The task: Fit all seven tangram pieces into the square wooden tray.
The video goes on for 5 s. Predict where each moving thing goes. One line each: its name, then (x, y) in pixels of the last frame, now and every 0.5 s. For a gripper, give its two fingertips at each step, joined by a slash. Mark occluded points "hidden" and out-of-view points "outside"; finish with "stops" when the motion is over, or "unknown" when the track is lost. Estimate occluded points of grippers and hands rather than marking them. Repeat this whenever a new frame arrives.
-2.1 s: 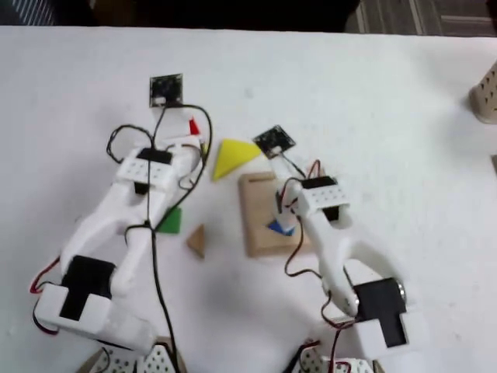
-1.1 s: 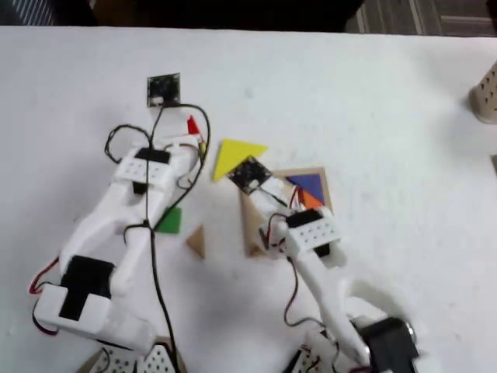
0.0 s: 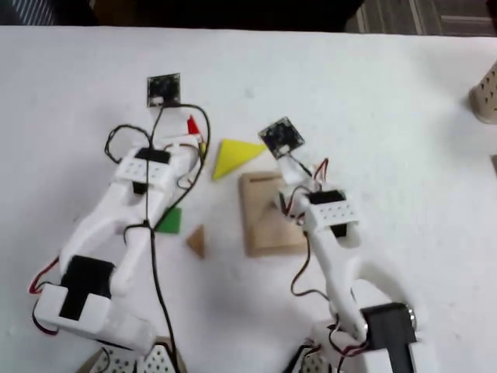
small blue triangle: hidden (286, 212) (285, 221) hidden (294, 227) (304, 230) hidden hidden hidden hidden hidden
right gripper: (288, 212)/(295, 209) (293, 212)/(300, 209) (296, 223)/(303, 220) (285, 237)/(292, 234) (282, 237)/(289, 233) (292, 226)/(299, 223) (299, 246)/(306, 243) (302, 248)/(309, 245) (303, 242)/(310, 239) (303, 241)/(310, 238) (303, 236)/(310, 233)

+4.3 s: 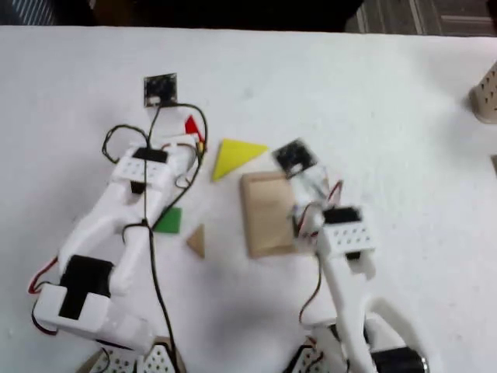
left gripper: (199, 148)/(189, 147) (197, 148)/(188, 147) (196, 148)/(187, 147) (193, 149)/(184, 148) (178, 164)/(169, 163) (175, 168)/(165, 167) (175, 168)/(165, 167) (176, 168)/(167, 167) (176, 196)/(166, 194) (195, 227)/(177, 222) (212, 244)/(187, 237)
right gripper: (303, 243)/(310, 240) (303, 238)/(310, 235) (303, 233)/(310, 230) (301, 229)/(309, 227) (299, 229)/(307, 227) (298, 229)/(306, 227) (288, 204)/(303, 201) (278, 165)/(306, 159) (281, 164)/(311, 159) (278, 172)/(306, 164) (275, 176)/(303, 166)

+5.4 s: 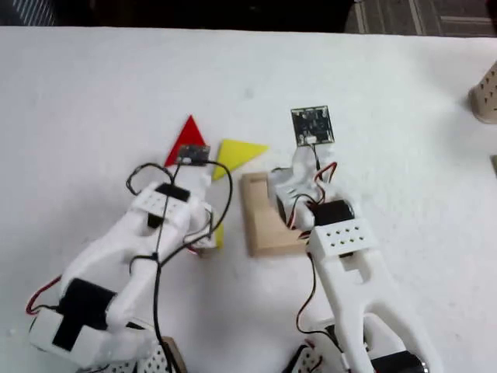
small brown triangle: (197, 241) (200, 241) (200, 241) (194, 236) (193, 229) hidden hidden hidden (286, 208) stops
left gripper: (217, 241)/(189, 235) (214, 235)/(192, 231) (214, 235)/(192, 231) (207, 229)/(186, 225) (206, 223)/(186, 219) (245, 194)/(228, 187) (240, 188)/(216, 181) (234, 182)/(204, 175) (222, 176)/(188, 170) (203, 171)/(174, 169) (190, 171)/(174, 170)
right gripper: (276, 176)/(304, 166) (280, 173)/(308, 166) (287, 172)/(315, 165) (291, 171)/(319, 165) (302, 169)/(330, 164) (328, 171)/(355, 168) (329, 171)/(356, 168) (330, 171)/(358, 168) (322, 182)/(348, 180) (302, 202)/(324, 198) (291, 210)/(306, 206)

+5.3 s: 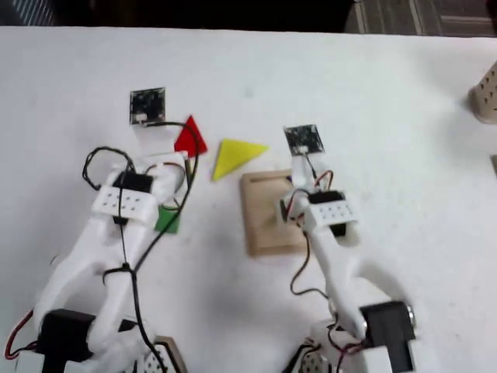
small brown triangle: hidden (280, 199) (277, 192) (271, 190) (265, 199) (264, 204) (265, 203) (264, 200) (264, 191) (263, 185) (264, 186)
right gripper: (289, 214)/(299, 211) (285, 201)/(295, 199) (285, 196)/(295, 193) (284, 197)/(293, 195) (276, 212)/(285, 208) (280, 223)/(288, 219) (280, 226)/(288, 222) (272, 225)/(281, 221) (267, 218)/(275, 214) (267, 207)/(276, 203) (280, 202)/(288, 199)

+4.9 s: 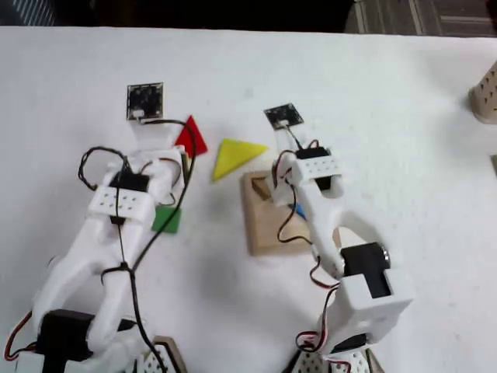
green square: (165, 220) (165, 220) (165, 220) (165, 220) (164, 219) (162, 220) (161, 220) (162, 228) (164, 234) stops
left gripper: (186, 165)/(174, 164) (185, 166)/(172, 165) (182, 184)/(165, 181) (178, 227)/(150, 221) (181, 214)/(152, 213) (177, 214)/(149, 212) (173, 213)/(148, 209) (172, 228)/(149, 220) (181, 238)/(151, 228) (180, 233)/(150, 229) (178, 232)/(149, 231)

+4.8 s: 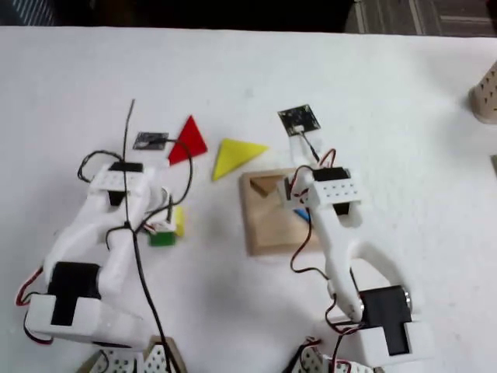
green square: (162, 234) (160, 238) (159, 242) (162, 227) (167, 199) hidden hidden (290, 199) (289, 196) (287, 192) (287, 192)
left gripper: (179, 230)/(149, 230) (177, 236)/(148, 233) (175, 241)/(147, 235) (178, 225)/(149, 220) (185, 194)/(155, 192) (246, 184)/(218, 178) (292, 186)/(266, 176) (309, 194)/(280, 185) (298, 181)/(264, 169) (261, 175)/(226, 160) (221, 204)/(183, 190)
right gripper: (288, 203)/(297, 200) (288, 203)/(297, 200) (288, 203)/(297, 200) (295, 203)/(304, 200) (305, 202)/(315, 200) (348, 235)/(358, 235) (375, 256)/(384, 257) (376, 257)/(386, 258) (377, 256)/(386, 258) (377, 256)/(386, 258) (365, 254)/(374, 255)

